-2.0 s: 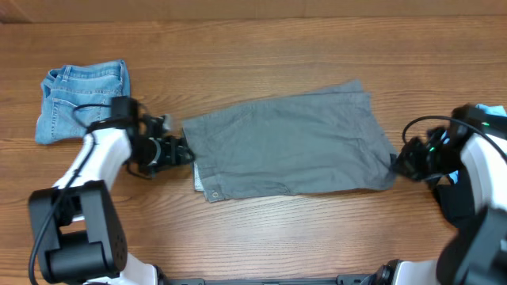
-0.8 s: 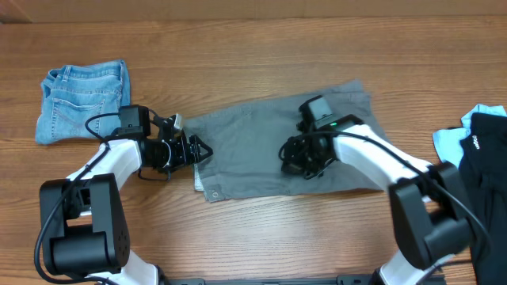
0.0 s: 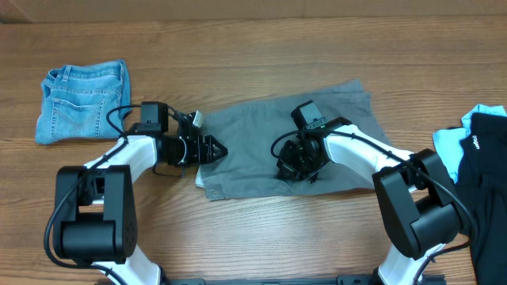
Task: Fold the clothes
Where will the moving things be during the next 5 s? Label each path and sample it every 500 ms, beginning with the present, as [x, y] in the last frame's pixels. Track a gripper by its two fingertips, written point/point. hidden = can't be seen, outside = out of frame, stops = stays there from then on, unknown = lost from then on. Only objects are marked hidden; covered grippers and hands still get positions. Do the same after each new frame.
grey shorts: [294, 145] [279, 150] [220, 159] [211, 156] [224, 160] [224, 160] [221, 161] [219, 161] [221, 160] [223, 160] [226, 160]
robot's left gripper: [211, 159]/[226, 155] [209, 177]/[209, 176] [132, 129]/[133, 129] [192, 125]/[193, 125] [234, 162]/[239, 162] [251, 168]/[266, 167] [234, 153]/[244, 152] [176, 132]/[190, 130] [170, 132]/[190, 130] [203, 124]/[209, 124] [193, 124]/[197, 124]
robot's right gripper: [280, 175]/[280, 176] [280, 176]/[281, 176] [294, 153]/[294, 153] [301, 155]/[301, 155] [304, 156]/[304, 156] [305, 155]/[305, 156] [273, 151]/[279, 152] [223, 169]/[229, 169] [261, 205]/[261, 205] [259, 147]/[260, 147] [270, 161]/[270, 161]

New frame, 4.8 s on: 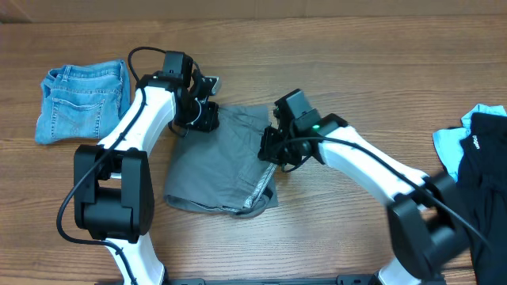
grey shorts: [223, 160] [231, 159] [231, 159] [232, 161] [232, 162] [231, 162] [231, 162] [231, 162] [241, 157] [249, 153] [251, 153]
robot's left gripper: [212, 124]/[215, 124] [170, 128]/[173, 128] [198, 154]/[203, 152] [202, 184]/[208, 182] [196, 160]/[201, 159] [168, 151]/[191, 148] [185, 158]/[187, 157] [207, 176]/[207, 176] [218, 178]/[219, 178] [212, 105]/[219, 104] [206, 142]/[207, 142]
robot's right gripper: [261, 157]/[261, 157] [286, 156]/[287, 157] [254, 178]/[257, 178] [267, 213]/[268, 214] [281, 196]/[283, 196] [265, 161]/[268, 161] [261, 163]/[261, 163] [260, 144]/[260, 144] [282, 167]/[282, 167] [281, 162]/[281, 162] [271, 156]/[271, 156]

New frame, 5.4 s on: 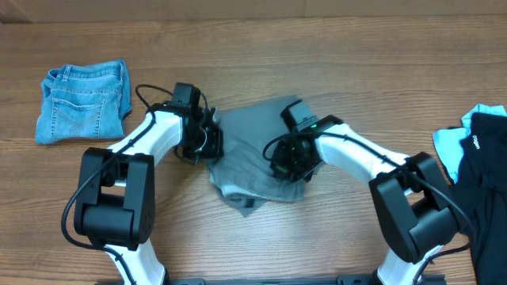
grey shorts: [262, 154] [262, 159] [262, 159] [265, 160] [272, 163] [220, 112] [150, 45] [113, 35] [99, 52] [90, 69] [81, 85]
robot's left gripper: [222, 152]/[223, 152] [211, 114]/[216, 113] [192, 144]/[223, 139] [219, 164]/[240, 160] [239, 171]/[241, 171] [199, 112]/[201, 112] [133, 31]/[135, 30] [75, 25]/[76, 24] [88, 62]/[89, 60] [53, 116]/[62, 101] [59, 129]/[63, 123]
robot's right gripper: [276, 177]/[276, 177] [268, 181]/[268, 181] [279, 174]/[280, 174] [279, 173]/[279, 173] [281, 177]/[281, 177] [289, 165]/[289, 165] [293, 160]/[293, 160] [293, 161]/[294, 161] [296, 166]/[296, 166] stops

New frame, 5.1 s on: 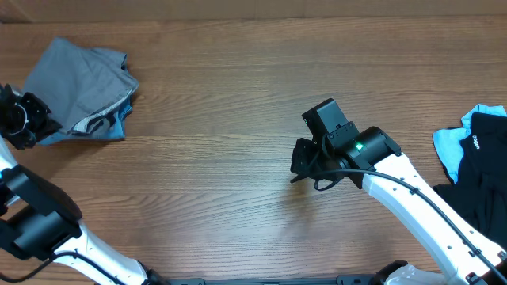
robot's left gripper: [60, 126]/[61, 125] [63, 121]/[78, 108] [70, 108]/[70, 107] [95, 132]/[95, 132] [72, 77]/[77, 73] [117, 100]/[126, 94] [83, 59]/[105, 54] [98, 113]/[154, 121] stops
robot's right gripper: [297, 165]/[298, 165] [299, 164]/[300, 164] [299, 164]/[300, 164] [300, 165]/[300, 165] [299, 164]/[300, 164] [301, 167]/[301, 167] [302, 135]/[302, 135] [315, 107]/[359, 102] [311, 117]/[355, 110] [308, 129]/[351, 120] [387, 119]/[446, 105]

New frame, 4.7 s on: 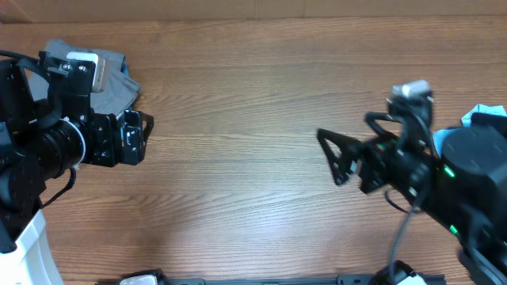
robot's left gripper: [98, 115]/[153, 121] [97, 115]/[152, 121] [97, 115]/[152, 121] [97, 115]/[152, 121] [97, 115]/[152, 121] [97, 115]/[152, 121] [75, 76]/[137, 84] [116, 121]/[170, 138] [128, 160]/[177, 171] [140, 159]/[185, 169] [142, 163]/[186, 172]
robot's right gripper: [322, 133]/[368, 117] [406, 124]/[464, 122] [395, 158]/[444, 160] [373, 160]/[416, 159] [366, 161]/[407, 160] stops

